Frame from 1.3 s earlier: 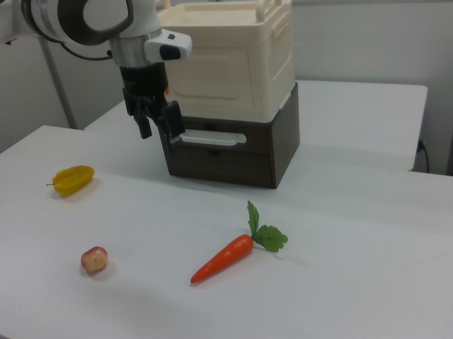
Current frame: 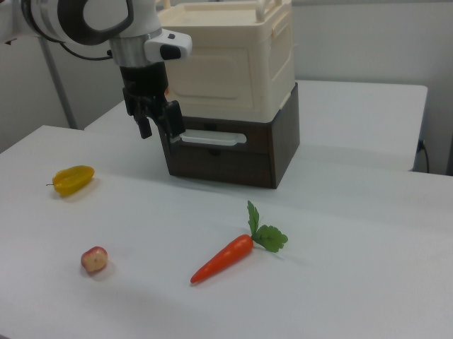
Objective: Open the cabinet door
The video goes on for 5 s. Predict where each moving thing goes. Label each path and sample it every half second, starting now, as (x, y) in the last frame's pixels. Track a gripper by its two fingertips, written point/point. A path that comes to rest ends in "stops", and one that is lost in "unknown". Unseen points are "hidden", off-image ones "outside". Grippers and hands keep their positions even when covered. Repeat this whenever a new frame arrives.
gripper: (174, 151)/(149, 137) (176, 152)/(151, 138) (177, 151)/(149, 138) (172, 147)/(143, 132) (189, 121)/(156, 107) (187, 91)/(154, 80) (192, 77)/(161, 68) (169, 77)/(139, 71) (170, 80)/(146, 76) (169, 76)/(148, 72) (167, 74)/(150, 71)

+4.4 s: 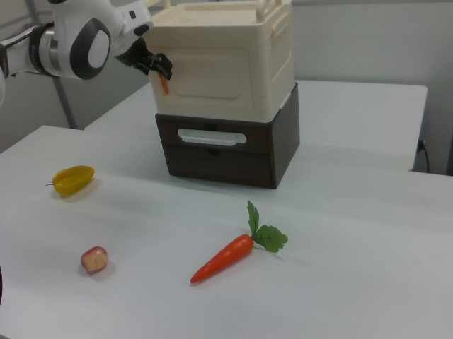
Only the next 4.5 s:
cream cabinet door with orange handle: (205, 78) (205, 78) (205, 78) (205, 78) (203, 80) (202, 82) (200, 84) (208, 92) (216, 100) (227, 103)
gripper: (169, 76)/(149, 72) (166, 75)/(149, 71) (169, 76)/(153, 73) (164, 77)/(160, 76) (164, 77)/(160, 76) (160, 81)/(156, 80) (154, 92)/(150, 92) (170, 130)/(153, 125) (173, 140)/(145, 131) (167, 153)/(139, 143)

